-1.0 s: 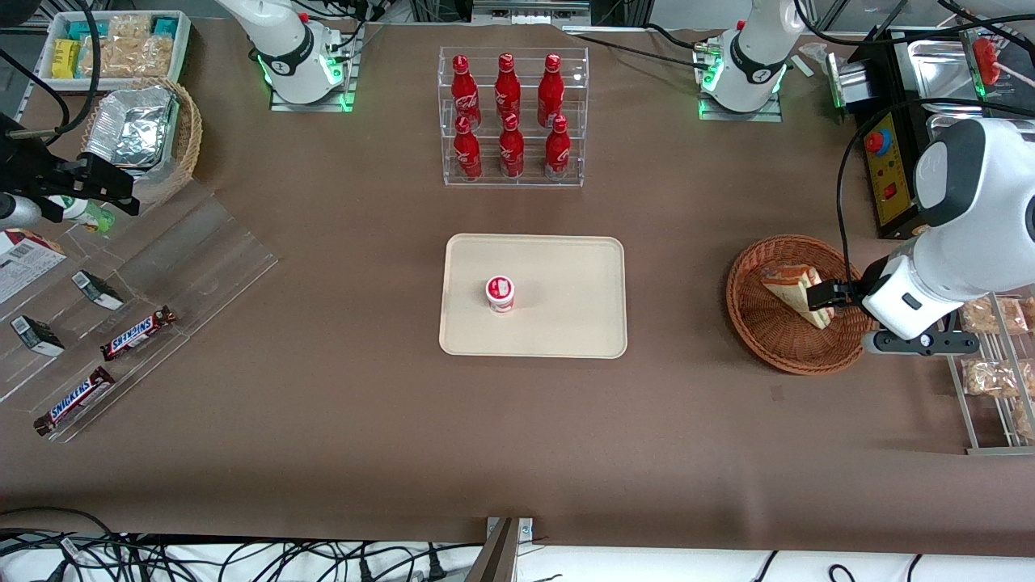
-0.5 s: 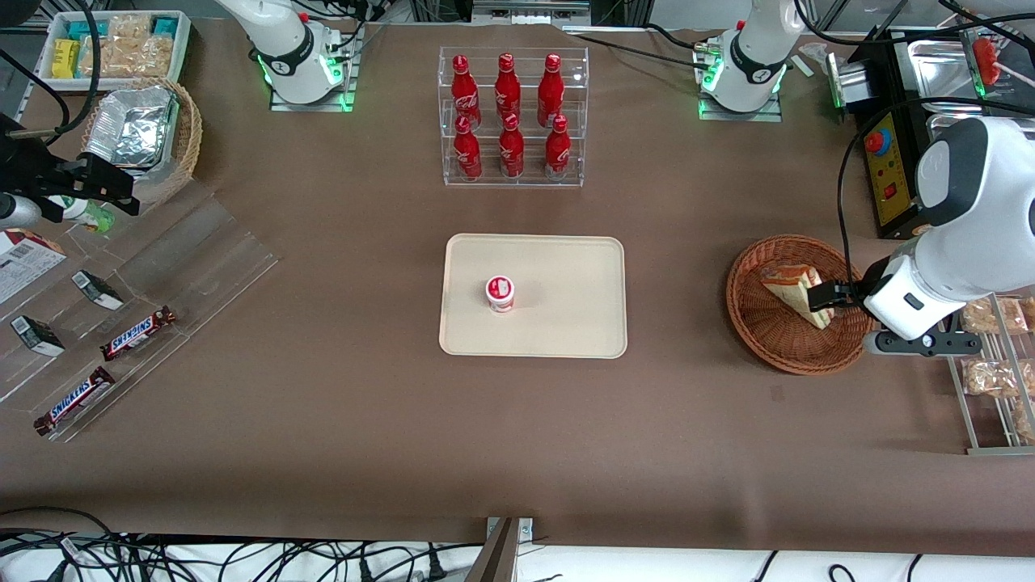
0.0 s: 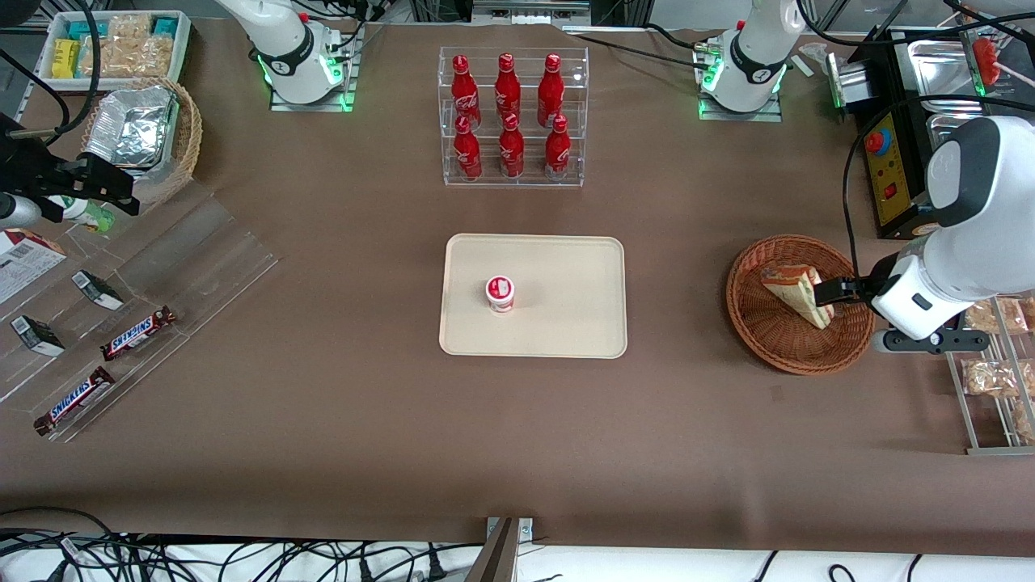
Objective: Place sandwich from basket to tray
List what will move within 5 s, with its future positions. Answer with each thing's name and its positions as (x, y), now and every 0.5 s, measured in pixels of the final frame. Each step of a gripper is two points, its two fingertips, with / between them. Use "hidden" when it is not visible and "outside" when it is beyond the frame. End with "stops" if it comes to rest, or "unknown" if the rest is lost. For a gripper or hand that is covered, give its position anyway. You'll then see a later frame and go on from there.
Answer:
wrapped triangular sandwich: (799, 294) (799, 294) (799, 294) (799, 294) (799, 294) (799, 294) (800, 291) (791, 287) (723, 283) (629, 284) (595, 293)
gripper: (819, 300)/(876, 299) (834, 310)/(879, 287) (801, 317)/(836, 285) (793, 309)/(826, 278) (793, 299)/(825, 269) (791, 296)/(812, 274) (797, 293)/(808, 280) (794, 281)/(812, 270) (724, 268)/(745, 263) (614, 264)/(635, 264) (587, 280)/(606, 280)

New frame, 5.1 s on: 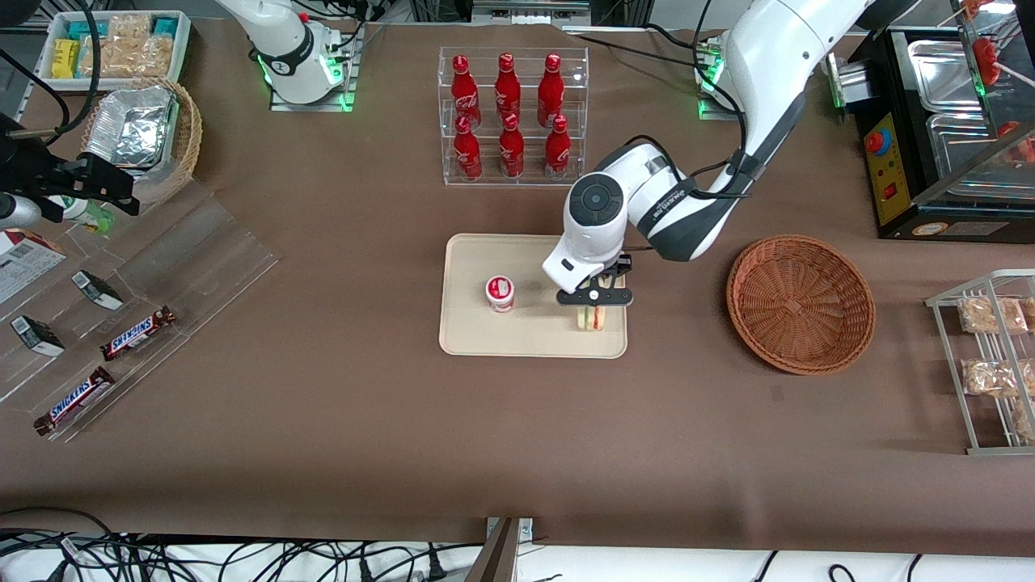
gripper: (582, 279)/(601, 278) (568, 273)/(587, 273) (567, 278)/(590, 277) (557, 280)/(599, 278) (585, 302)/(631, 291) (664, 309)/(716, 296) (750, 313)/(806, 307) (809, 306)/(866, 307) (813, 308)/(871, 310) (814, 308)/(872, 310) (799, 302)/(856, 301)

